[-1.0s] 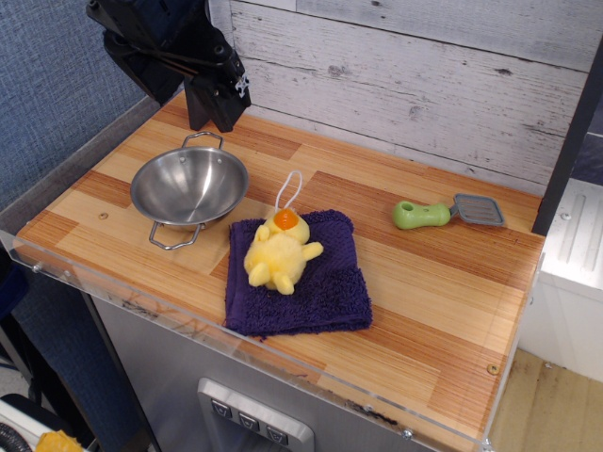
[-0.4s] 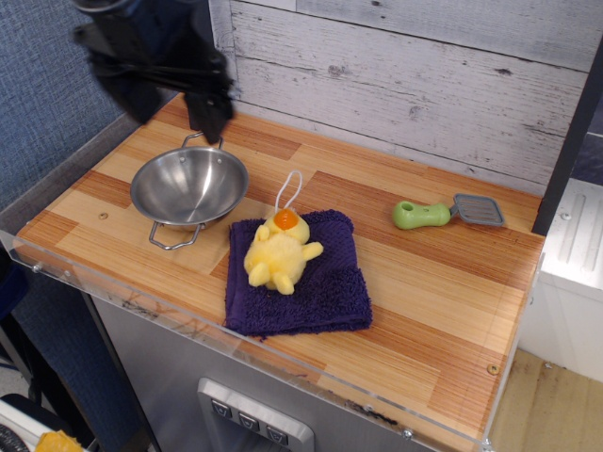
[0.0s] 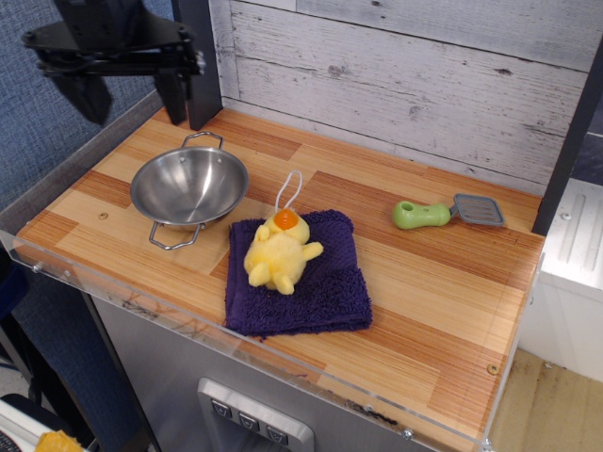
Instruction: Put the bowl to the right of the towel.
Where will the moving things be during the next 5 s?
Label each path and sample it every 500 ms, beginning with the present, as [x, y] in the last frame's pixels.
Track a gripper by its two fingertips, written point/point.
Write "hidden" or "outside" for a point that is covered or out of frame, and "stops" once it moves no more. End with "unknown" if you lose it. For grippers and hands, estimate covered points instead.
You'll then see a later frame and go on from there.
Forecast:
steel bowl with handles: [189, 187] [189, 187] [189, 187] [189, 187] [192, 184] [194, 177] [200, 168] [240, 144] [302, 161] [336, 247] [369, 333]
black robot gripper: [100, 123]/[178, 123] [81, 160]/[157, 153] [61, 197]/[136, 183] [91, 209]/[151, 198] [119, 210]/[159, 203] [136, 198]/[152, 195] [137, 182]/[153, 178] [172, 149]/[188, 146] [231, 151]/[245, 152] [267, 225]/[281, 228] [302, 299]/[317, 305]

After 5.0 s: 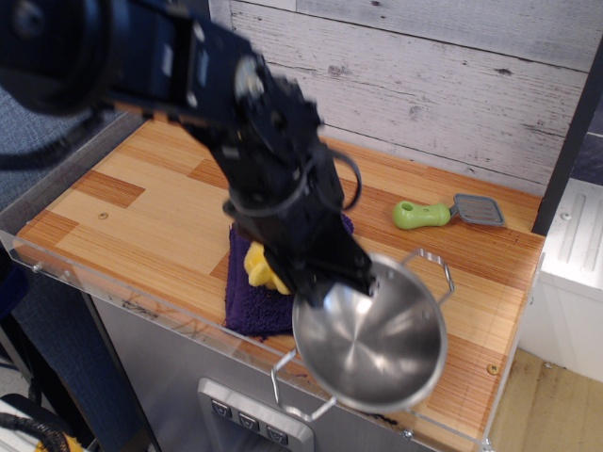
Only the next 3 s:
steel bowl with handles: [369, 333] [386, 337] [379, 329] [355, 319] [355, 314] stops
purple towel: [297, 275] [297, 275] [293, 273] [284, 267] [274, 259] [262, 254] [256, 251]
yellow plush duck: [281, 251] [281, 251] [276, 249] [265, 244] [255, 237] [245, 231] [239, 228]
black robot gripper: [302, 299]/[317, 305] [317, 313]/[331, 318] [310, 312]/[323, 318] [285, 309]/[298, 314] [289, 307]/[304, 312] [278, 304]/[316, 317] [260, 292]/[322, 316]

